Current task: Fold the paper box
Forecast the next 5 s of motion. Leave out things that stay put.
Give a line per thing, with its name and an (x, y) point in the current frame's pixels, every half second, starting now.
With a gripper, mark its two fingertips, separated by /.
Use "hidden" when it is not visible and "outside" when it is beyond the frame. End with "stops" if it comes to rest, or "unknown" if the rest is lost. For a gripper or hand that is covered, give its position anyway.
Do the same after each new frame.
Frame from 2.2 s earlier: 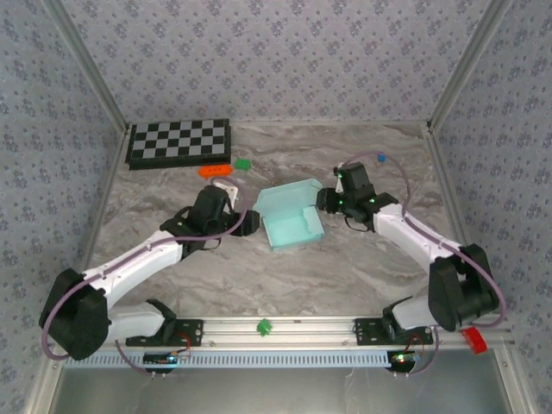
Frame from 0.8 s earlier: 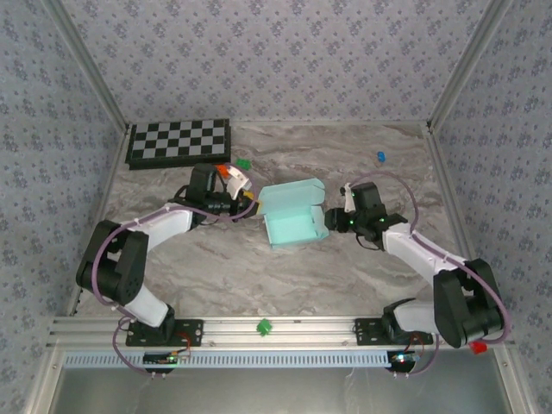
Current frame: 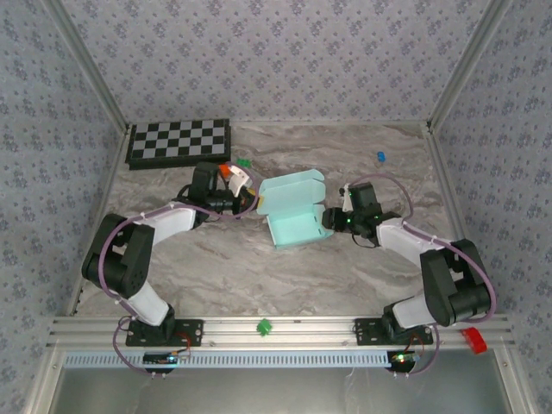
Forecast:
robot's right gripper: (325, 218)/(336, 220) (326, 217)/(339, 219) (323, 218)/(335, 221) (314, 221)/(323, 223) (313, 225)/(322, 226) (315, 223)/(323, 224) stops

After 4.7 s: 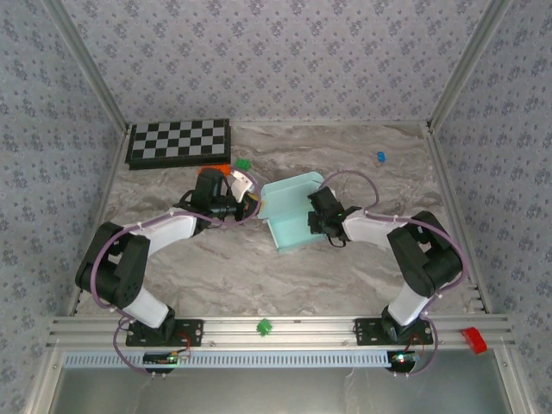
robot's left gripper: (262, 203)/(262, 203) (261, 203)/(261, 203) (261, 200)/(261, 200) (260, 199)/(260, 199) (259, 200)/(259, 200) (259, 200)/(259, 201) (258, 195)/(262, 200) (252, 187)/(263, 198) (212, 169)/(232, 177) (174, 186)/(198, 185) (174, 193)/(199, 191)
robot's right gripper: (318, 221)/(323, 221) (318, 220)/(321, 220) (318, 219)/(320, 219) (317, 219)/(320, 219) (315, 221)/(322, 220) (313, 220)/(325, 220) (313, 219)/(329, 219) (324, 212)/(342, 213) (364, 197)/(379, 203) (379, 164)/(392, 170) (382, 156)/(391, 160)

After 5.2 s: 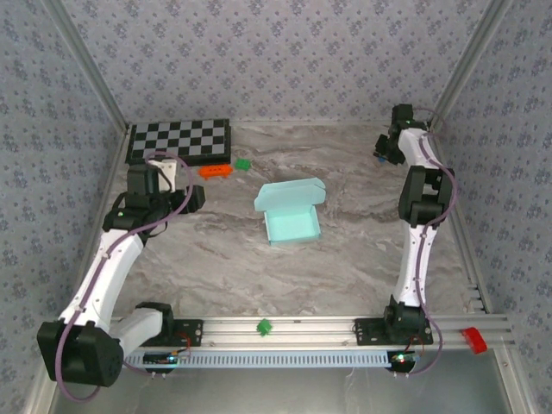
key with blue tag: (380, 159) (380, 159) (380, 159) (377, 164) (372, 172) (371, 173) (371, 173) (371, 173) (371, 173) (371, 173) (376, 175)
robot's right gripper: (381, 156)/(389, 160) (378, 160)/(387, 164) (377, 160)/(386, 163) (379, 163)/(384, 165) (372, 174)/(376, 175) (370, 168)/(377, 169) (366, 165)/(375, 167) (367, 171)/(376, 173) (368, 173)/(375, 174) stops

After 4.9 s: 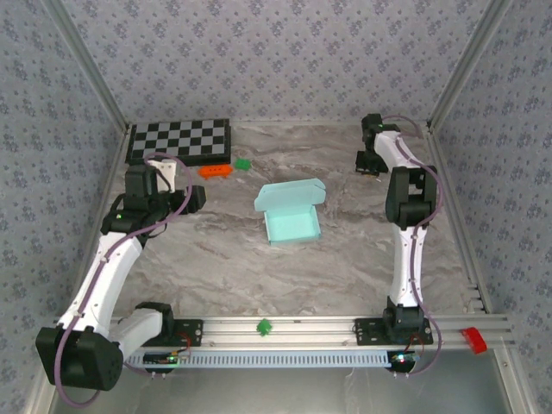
robot's right gripper: (370, 175)/(372, 175) (370, 171)/(374, 172) (369, 172)/(376, 173) (369, 174)/(375, 175) (370, 175)/(370, 175) (367, 172)/(367, 172) (367, 171)/(377, 173) (368, 177)/(382, 181) stops

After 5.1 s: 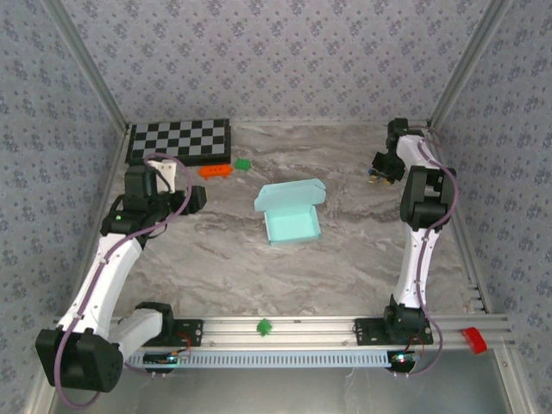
key with blue tag: (374, 175) (366, 177) (368, 177) (358, 185) (334, 200) (301, 216) (293, 230) (300, 232) stops
robot's left gripper: (176, 192)/(201, 192) (176, 192)/(201, 192) (176, 193)/(201, 192) (176, 193)/(201, 192) (175, 193)/(200, 192) (175, 193)/(200, 192) (175, 193)/(200, 192) (178, 194)/(203, 192) (223, 197)/(244, 204) (243, 196)/(261, 208) (253, 193)/(267, 202)
robot's right gripper: (376, 178)/(384, 181) (371, 179)/(374, 180) (375, 180)/(375, 180) (378, 179)/(378, 179) (335, 207)/(335, 207) (299, 218)/(299, 218) (291, 217)/(298, 216) (293, 205)/(304, 204) (324, 193)/(340, 191) (326, 203)/(342, 196) (319, 196)/(332, 190)

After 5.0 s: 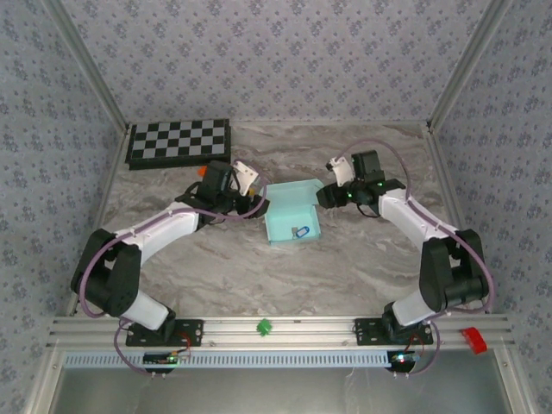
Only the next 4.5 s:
mint green paper box: (292, 209) (292, 209) (289, 209) (288, 207) (289, 208) (287, 208) (286, 206) (285, 204) (282, 200) (280, 196)
key with blue tag: (300, 232) (300, 232) (298, 233) (296, 233) (297, 231) (295, 231) (294, 230) (293, 228) (290, 224) (288, 220)
robot's left gripper: (253, 193)/(267, 202) (257, 194)/(267, 200) (258, 196)/(266, 200) (254, 193)/(263, 197) (249, 191)/(262, 197) (252, 192)/(261, 196) (252, 192)/(258, 195) (252, 191)/(257, 192) (254, 185)/(259, 186) (255, 179)/(261, 180)
robot's right gripper: (319, 196)/(333, 190) (316, 197)/(326, 193) (315, 195)/(322, 193) (318, 194)/(323, 193) (316, 194)/(324, 192) (315, 197)/(322, 194) (314, 194)/(319, 193) (310, 194)/(314, 194) (306, 193)/(309, 192) (307, 191)/(309, 191)

